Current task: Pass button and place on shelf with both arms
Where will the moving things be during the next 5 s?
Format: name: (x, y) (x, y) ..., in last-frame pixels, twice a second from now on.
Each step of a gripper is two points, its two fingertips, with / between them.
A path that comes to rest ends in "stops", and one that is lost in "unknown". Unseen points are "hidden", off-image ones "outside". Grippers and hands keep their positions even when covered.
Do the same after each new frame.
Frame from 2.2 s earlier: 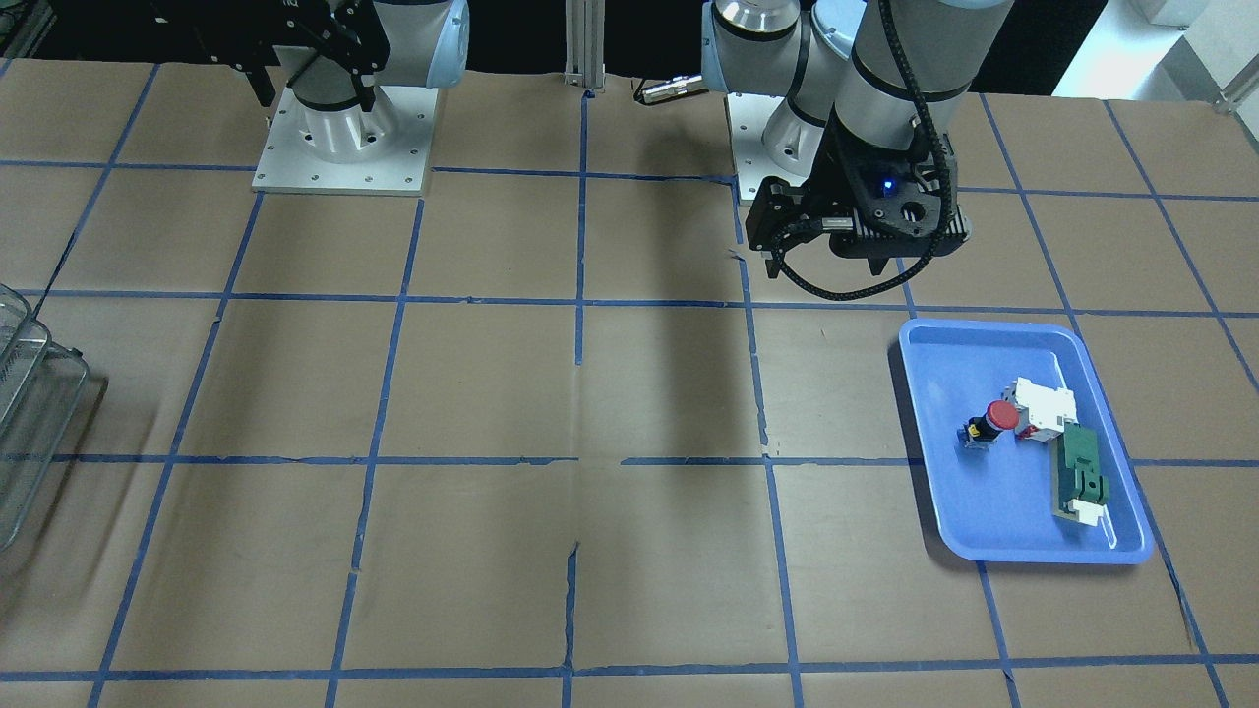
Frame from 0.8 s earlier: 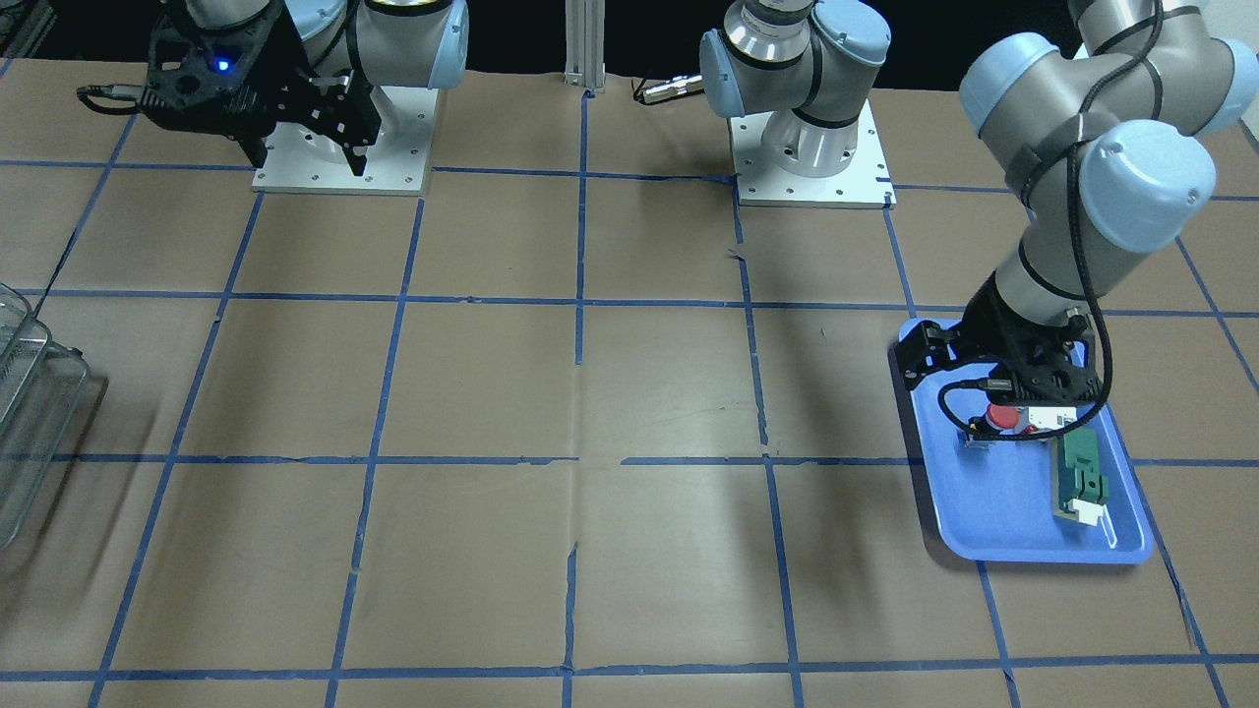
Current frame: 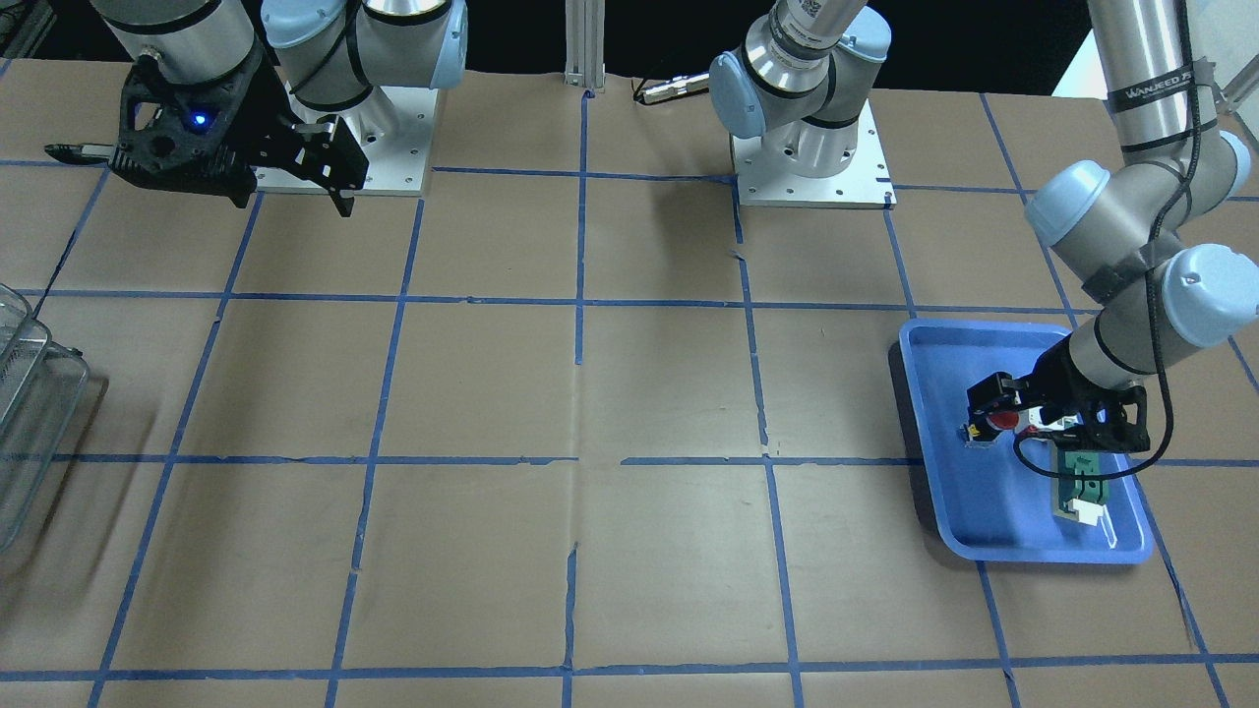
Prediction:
red push button: (989, 421) (989, 421) (989, 421) (989, 421) (988, 418) (941, 406) (768, 369) (595, 332) (512, 299) (460, 267) (434, 252)
robot's left gripper: (1038, 419)/(972, 417) (1026, 417)/(961, 416) (1021, 422)/(954, 418) (1021, 422)/(958, 419) (1006, 422)/(976, 421) (973, 411)/(944, 407) (798, 390)/(776, 378) (609, 337)/(588, 313) (501, 295)/(476, 266) (466, 266)/(441, 235) (459, 262)/(436, 231)
robot's right gripper: (344, 210)/(249, 201) (342, 210)/(247, 201) (343, 213)/(248, 204) (344, 215)/(249, 206) (345, 215)/(250, 207) (331, 224)/(235, 214) (313, 232)/(222, 221) (288, 233)/(231, 220) (286, 236)/(276, 209) (302, 253)/(315, 208) (321, 266)/(339, 211)

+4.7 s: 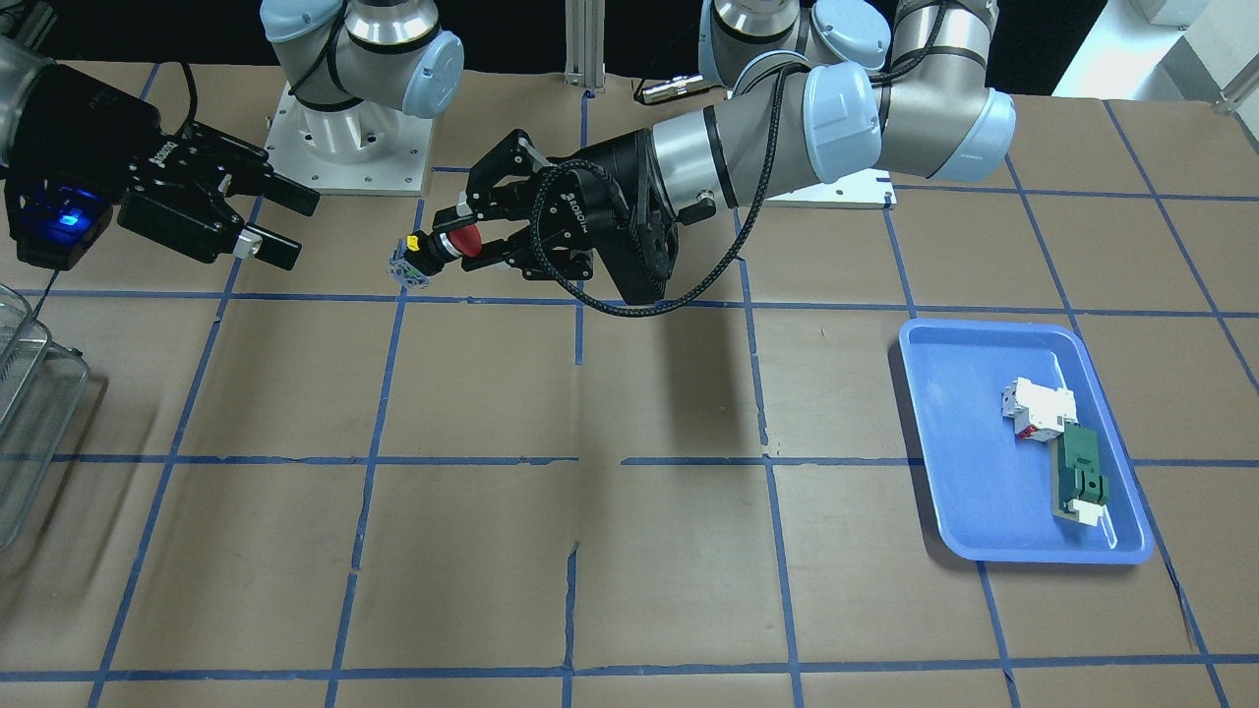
red push button: (435, 252) (432, 253) (430, 253) (428, 250) (427, 248) (427, 248) (427, 248) (417, 252) (400, 260) (382, 268) (281, 274)
robot's left gripper: (459, 259)/(435, 228) (457, 262)/(434, 232) (456, 262)/(433, 232) (453, 257)/(430, 227) (452, 257)/(429, 226) (452, 257)/(429, 226) (453, 258)/(430, 227) (453, 260)/(430, 229) (453, 260)/(430, 229) (478, 271)/(428, 205) (509, 308)/(443, 253)
robot's right gripper: (303, 261)/(322, 209) (334, 259)/(349, 206) (353, 261)/(367, 207) (347, 283)/(367, 225) (355, 300)/(376, 237) (378, 304)/(397, 239) (403, 302)/(417, 237) (417, 293)/(424, 254) (419, 287)/(423, 264) (395, 297)/(401, 274) (236, 325)/(241, 308)

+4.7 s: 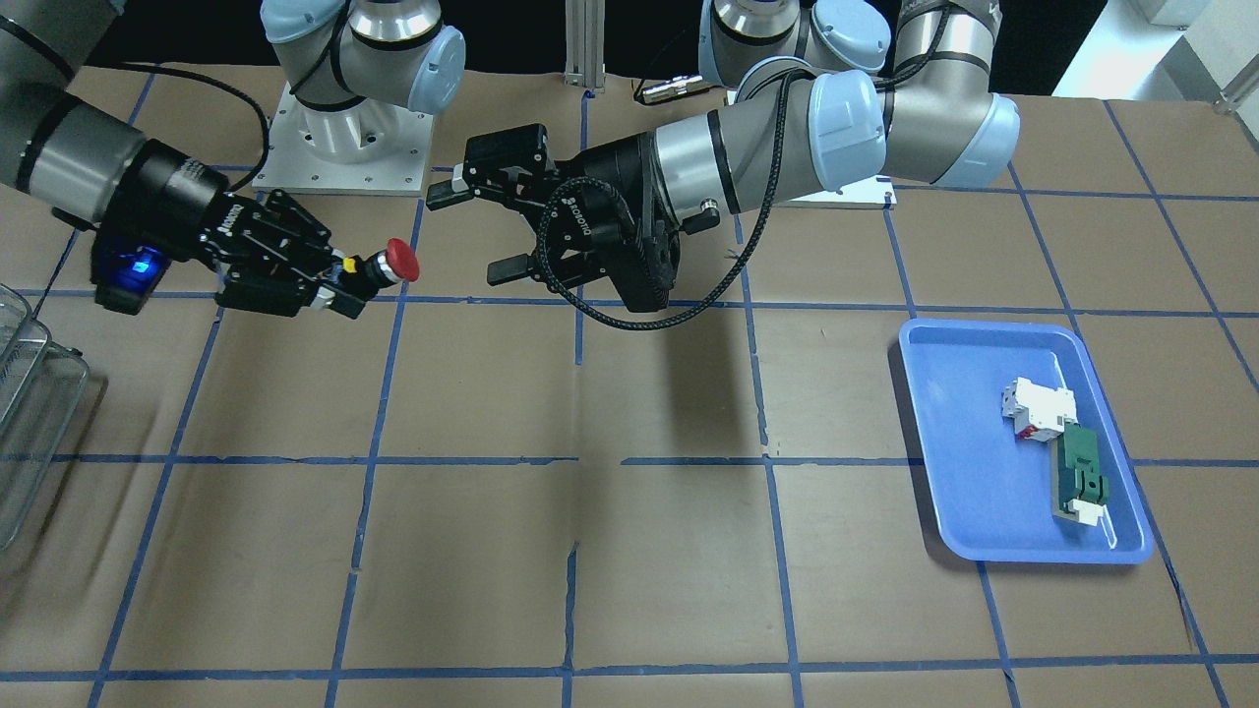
red push button: (374, 271) (193, 277) (71, 281) hidden hidden hidden hidden hidden hidden hidden hidden
robot's left gripper: (489, 281)/(433, 215) (537, 324)/(461, 283) (670, 361)/(586, 352) (802, 336)/(715, 345) (839, 309)/(749, 317) (864, 301)/(772, 309) (865, 299)/(773, 308) (866, 299)/(774, 307) (875, 299)/(781, 300) (900, 283)/(806, 286) (903, 282)/(809, 285)
robot's right gripper: (331, 316)/(337, 296) (152, 319)/(146, 306) outside outside outside outside outside (26, 201)/outside (282, 194)/(185, 180) (364, 204)/(271, 192) (350, 197)/(261, 178)

